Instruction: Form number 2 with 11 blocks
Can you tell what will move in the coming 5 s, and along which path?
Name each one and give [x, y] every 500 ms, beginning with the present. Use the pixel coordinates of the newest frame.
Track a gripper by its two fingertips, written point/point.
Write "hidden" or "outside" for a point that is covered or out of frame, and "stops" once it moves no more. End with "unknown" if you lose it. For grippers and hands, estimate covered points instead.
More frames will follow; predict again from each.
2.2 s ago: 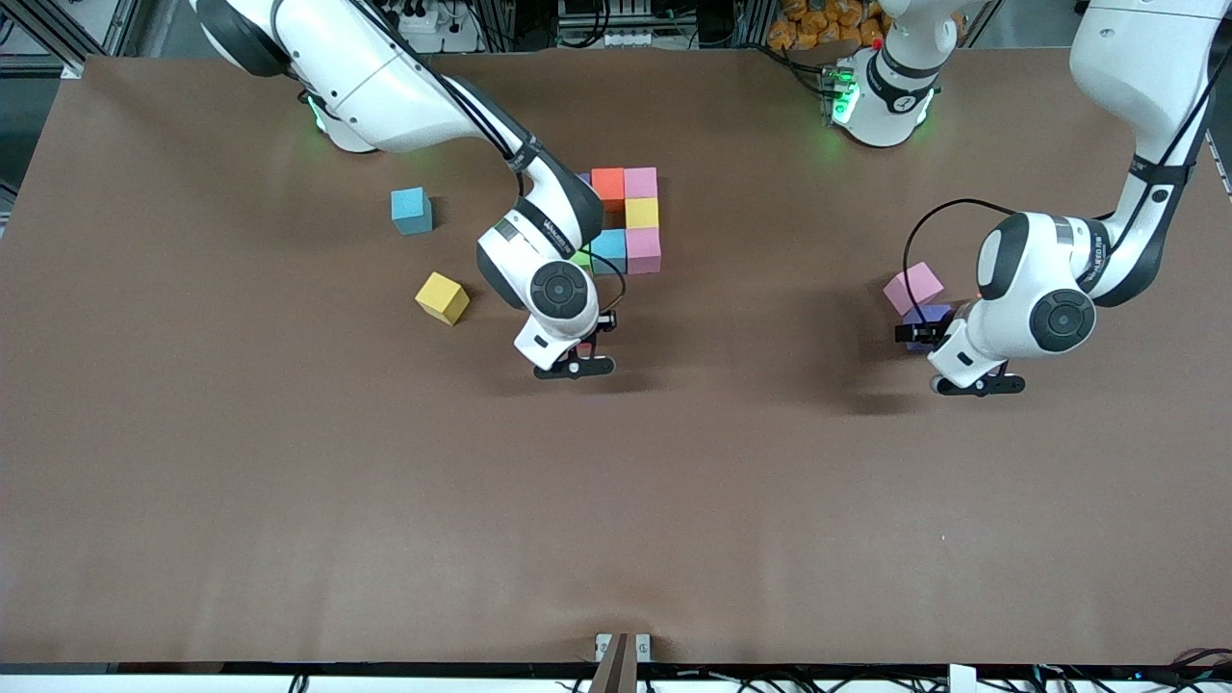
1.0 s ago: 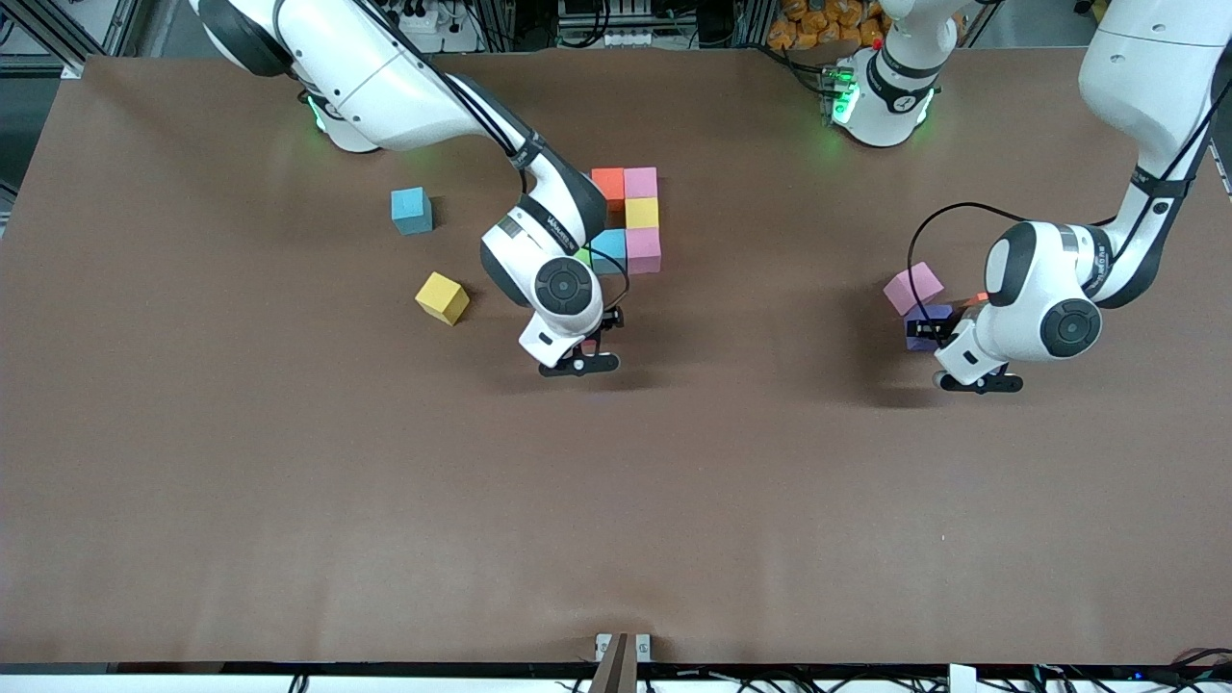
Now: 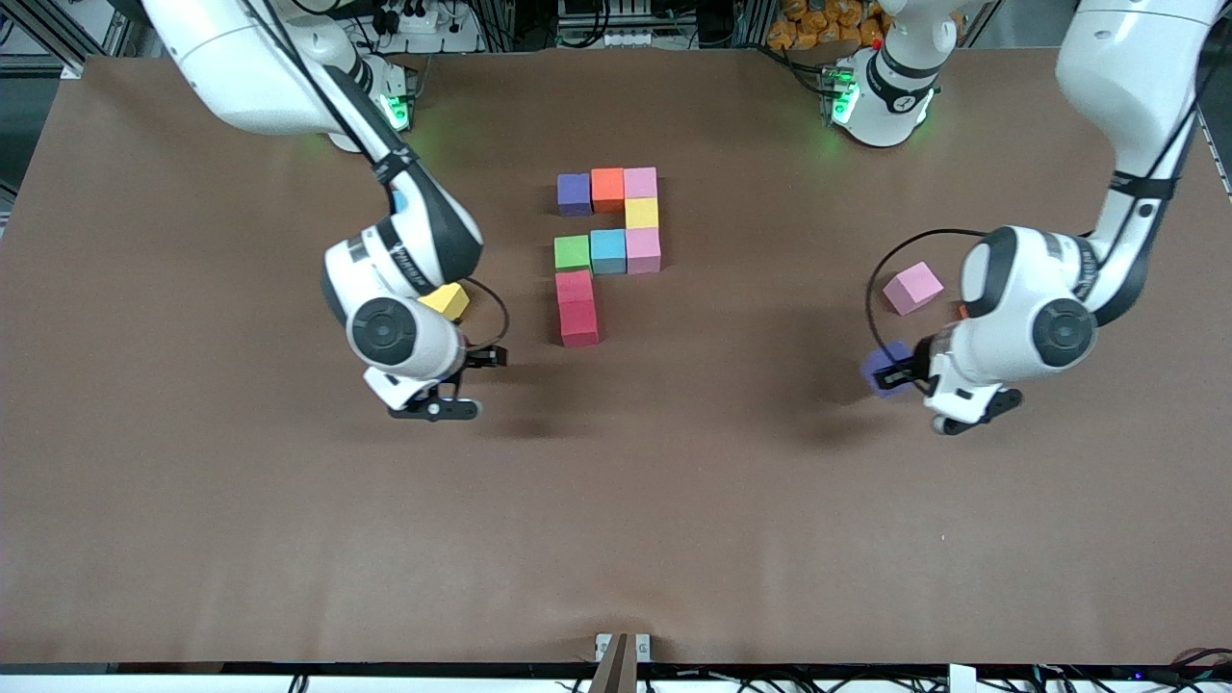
purple cube: [887, 368] [767, 352] [698, 341] [673, 342] [646, 348] [638, 354] [624, 345] [624, 334] [622, 326] stops
robot's left gripper: [879, 378]/[906, 366] [763, 367]/[784, 346] [696, 357]/[709, 330] [677, 359]/[681, 330] [651, 366]/[650, 337] [646, 371]/[641, 343] [630, 359]/[625, 330] [628, 345]/[625, 317] [626, 339]/[624, 312] stops
robot's right gripper: [435, 359]/[489, 360] [409, 315]/[461, 315] [405, 294]/[454, 301] [412, 293]/[458, 306] [415, 284]/[458, 301] [421, 283]/[462, 301] [431, 291]/[457, 302] [423, 304]/[449, 315] stops

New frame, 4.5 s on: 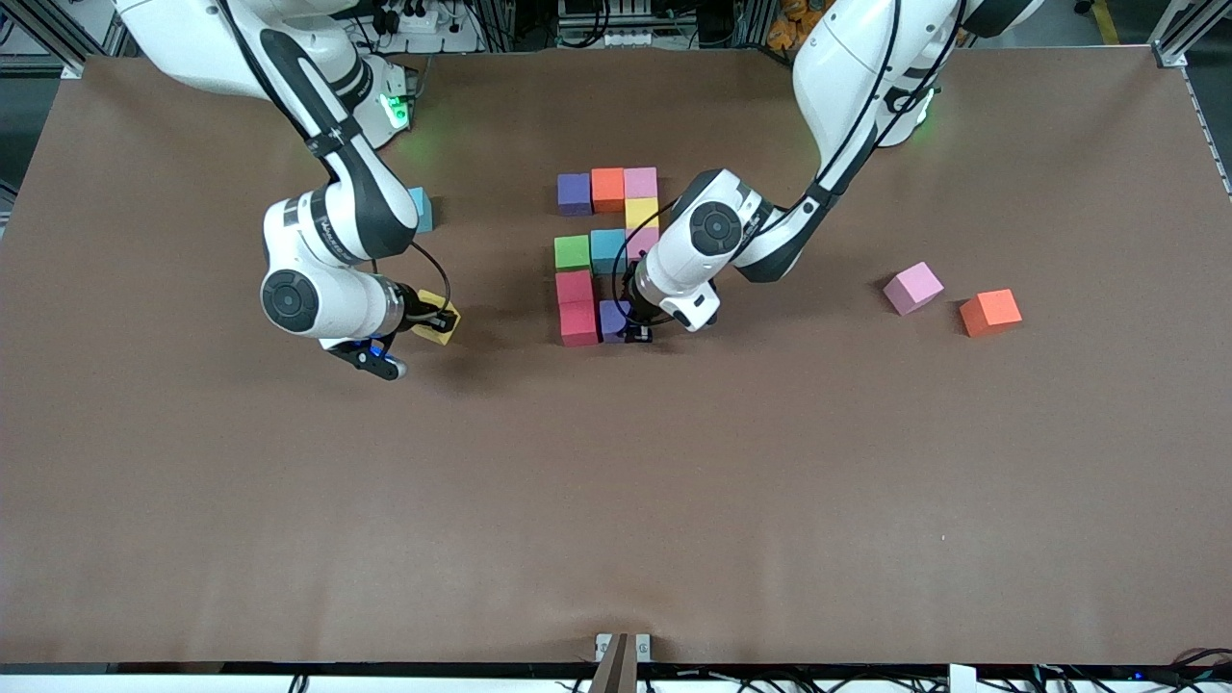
yellow cube: [435, 318] [435, 318] [435, 318] [435, 318] [438, 315] [466, 309] [515, 297] [573, 288] [632, 294] [651, 306] [653, 311]
robot's left gripper: [622, 335]/[620, 308] [620, 337]/[618, 310] [618, 339]/[616, 312] [616, 339]/[613, 310] [615, 347]/[613, 300] [611, 329]/[613, 280] [701, 343]/[718, 293] [809, 345]/[835, 300] [864, 317]/[896, 279] [890, 310]/[923, 277] [899, 301]/[935, 273]
robot's right gripper: [423, 304]/[449, 315] [423, 304]/[449, 315] [424, 304]/[449, 315] [424, 304]/[450, 315] [428, 302]/[453, 313] [454, 296]/[479, 310] [497, 283]/[521, 300] [562, 270]/[582, 291] [633, 270]/[649, 294] [658, 296]/[669, 323] [665, 301]/[671, 328]

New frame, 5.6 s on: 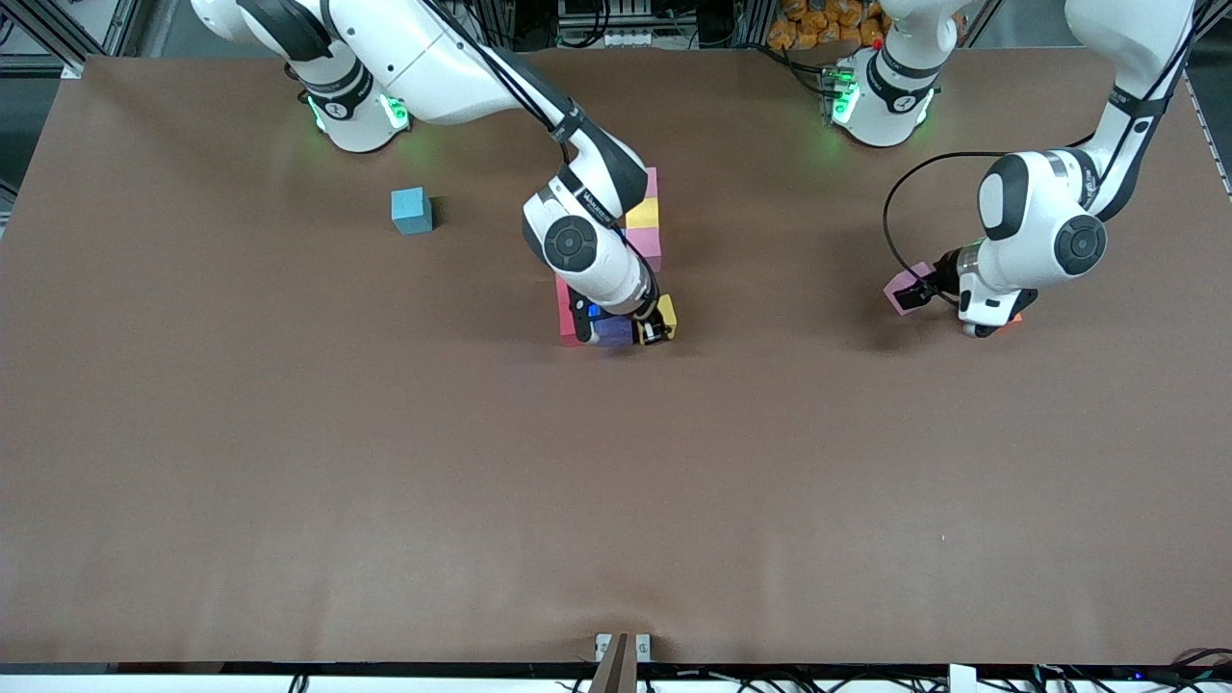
robot's left gripper: [900, 298]/[936, 269] [898, 298]/[930, 273] [906, 301]/[928, 285] [910, 309]/[947, 281] [953, 302]/[1005, 272] [944, 276]/[1011, 253] [964, 247]/[1045, 232] [971, 203]/[1056, 190] [1048, 185]/[1139, 181] [1044, 226]/[1130, 222] [1049, 234]/[1134, 230]
robot's right gripper: [659, 304]/[665, 331] [651, 312]/[657, 338] [650, 311]/[656, 337] [647, 299]/[657, 344] [650, 291]/[663, 336] [603, 308]/[626, 353] [499, 347]/[535, 386] [358, 356]/[407, 379] [231, 328]/[297, 325] [131, 260]/[213, 251] [45, 258]/[133, 246]

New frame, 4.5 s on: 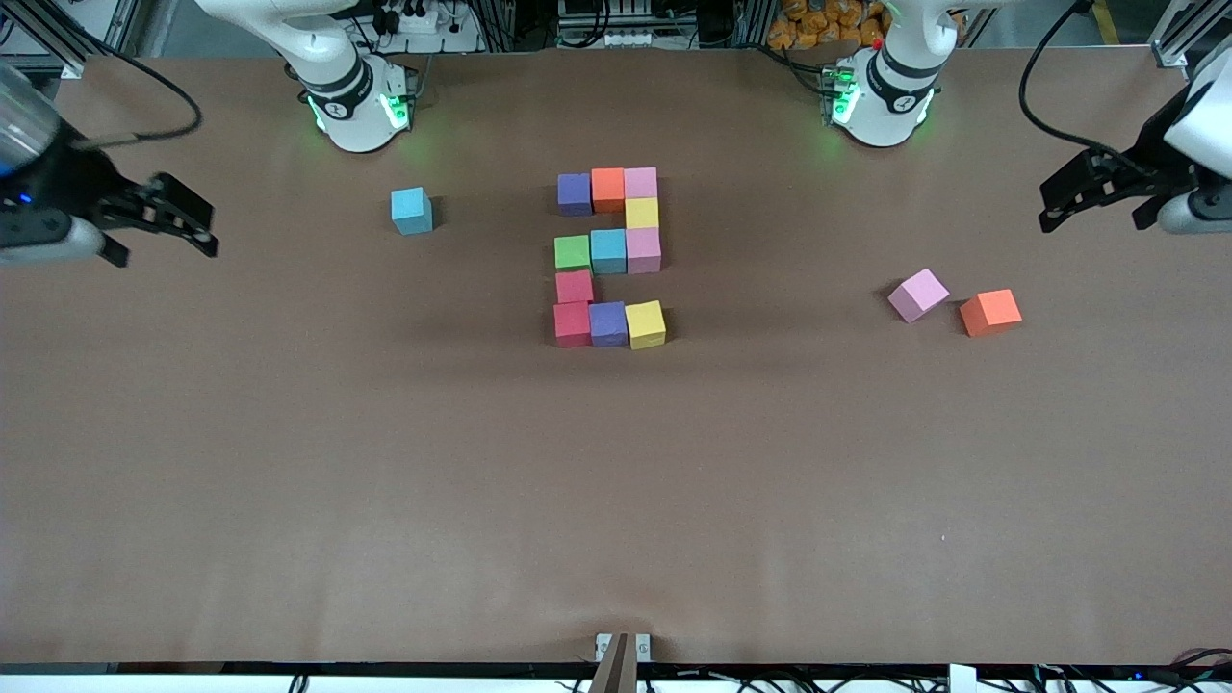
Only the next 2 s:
robot's right gripper: [135, 262]/[216, 253] [46, 259]/[133, 246] stops

